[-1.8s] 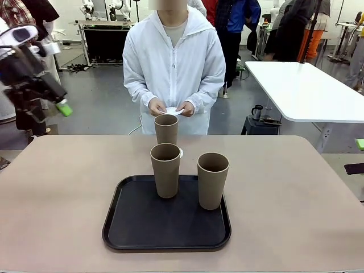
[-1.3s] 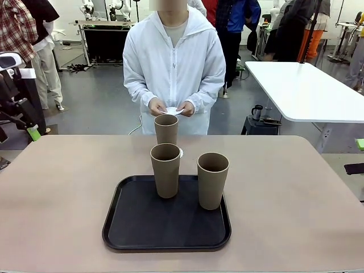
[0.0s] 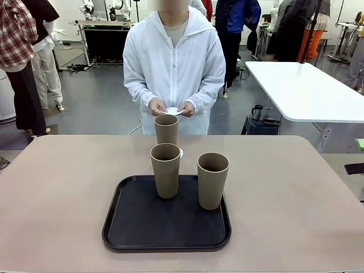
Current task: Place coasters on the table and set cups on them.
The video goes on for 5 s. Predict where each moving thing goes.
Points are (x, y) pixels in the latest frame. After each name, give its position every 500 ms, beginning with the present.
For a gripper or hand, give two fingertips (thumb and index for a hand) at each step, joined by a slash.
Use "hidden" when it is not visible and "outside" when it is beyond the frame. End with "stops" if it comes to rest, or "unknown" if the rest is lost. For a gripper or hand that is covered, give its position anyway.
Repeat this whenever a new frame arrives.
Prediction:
white scalloped coaster: (171, 111) (171, 111) (167, 113) (106, 123) (61, 159) (56, 160) stops
white scalloped coaster: (173, 111) (173, 111) (173, 113) (173, 113) (179, 114) (179, 114) (175, 114) (168, 114) (163, 114) (163, 115) (168, 115)
hand on the left: (167, 111)/(164, 114) (165, 111)/(163, 114) (159, 112)/(158, 115) (102, 119)/(95, 122) (59, 152)/(54, 150) (54, 156)/(45, 152) (74, 149)/(64, 139) (154, 119)/(153, 111) (157, 112)/(156, 116) (158, 113)/(156, 117) (163, 114)/(160, 117)
hand on the right: (177, 110)/(181, 114) (177, 111)/(180, 114) (177, 111)/(180, 115) (176, 111)/(179, 115) (182, 111)/(185, 114) (181, 112)/(185, 115) (179, 112)/(183, 115) (171, 112)/(175, 115) (166, 113)/(169, 115) (166, 113)/(169, 116) (173, 115)/(177, 118)
robot's left gripper: outside outside outside outside outside outside outside outside outside outside (13, 111)/(19, 100)

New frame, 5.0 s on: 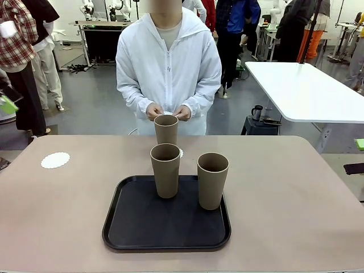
hand on the right: (173, 115)/(177, 118) (180, 114)/(183, 118) stops
robot's left gripper: (13, 111)/(19, 100) (71, 139)/(78, 120) (91, 147)/(98, 132) (91, 145)/(98, 129) (110, 149)/(116, 131) (134, 159)/(140, 138) (129, 168)/(138, 150) (135, 172)/(143, 153) (135, 171)/(142, 153) (136, 176)/(143, 157) (144, 185)/(152, 165)

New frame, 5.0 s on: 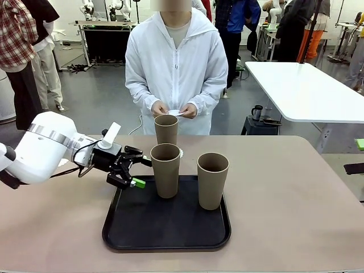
tall brown cup: (166, 171) (166, 171) (167, 171) (169, 171) (171, 171) (171, 171) (154, 148) (138, 128) (124, 126) (75, 126) (22, 125)
robot's left gripper: (144, 185)/(152, 165) (151, 183)/(158, 164) (157, 186)/(165, 167) (165, 187)/(172, 167) (169, 187)/(177, 168) (178, 179)/(179, 177) (164, 174)/(171, 159) (136, 137)/(143, 121) (139, 143)/(147, 128) (81, 139)/(85, 126) (20, 138)/(21, 127)

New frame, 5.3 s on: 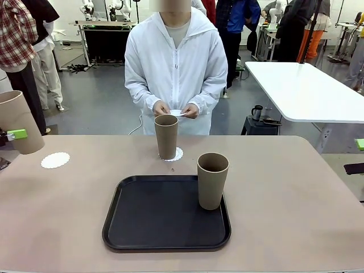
tall brown cup: (17, 122) (13, 126) (26, 125) (39, 125) (44, 125) (45, 131) (47, 136) (45, 138) (46, 139) stops
robot's left gripper: (25, 134)/(25, 123) (22, 136)/(22, 126) (44, 132)/(43, 122) (51, 134)/(49, 125) (51, 135)/(50, 125) (52, 139)/(50, 129) (52, 146)/(53, 136) (51, 148)/(51, 137) (52, 149)/(53, 138) (53, 151)/(54, 141) (51, 152)/(53, 141)

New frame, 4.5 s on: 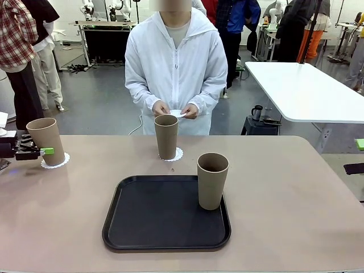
robot's left gripper: (53, 151)/(54, 141) (51, 152)/(53, 141) (45, 160)/(47, 147) (25, 156)/(24, 144) outside outside outside outside outside (17, 165)/(2, 159) (17, 156)/(13, 160)

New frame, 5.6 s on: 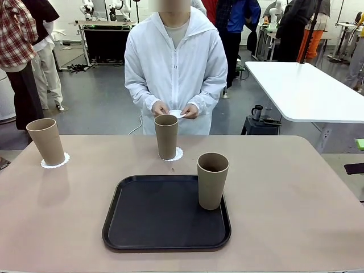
white scalloped coaster: (176, 114) (176, 114) (186, 117) (234, 134) (277, 159) stops
hand on the left: (169, 113)/(166, 115) (169, 113)/(166, 115) (170, 113)/(166, 115) (170, 113)/(166, 115) (169, 113)/(165, 116) (167, 113)/(163, 117) (164, 114)/(161, 117) (162, 117)/(159, 121) (160, 122)/(157, 128) (158, 125)/(156, 131) outside
hand on the right: (181, 114)/(184, 117) (181, 114)/(184, 117) (192, 115)/(196, 118) (240, 129)/(244, 130) (271, 151)/(275, 147) (230, 139)/(234, 139) (190, 127)/(192, 130) (177, 125)/(178, 129) (181, 130)/(183, 135) (183, 133)/(185, 138) outside
robot's right gripper: (348, 168)/(358, 144) (348, 168)/(358, 144) (348, 168)/(358, 144) (348, 168)/(358, 144) (348, 168)/(358, 144) (348, 168)/(358, 144) (348, 169)/(357, 146) (328, 156)/(315, 152) (301, 158)/(291, 169) (301, 156)/(291, 167) (281, 149)/(286, 166)

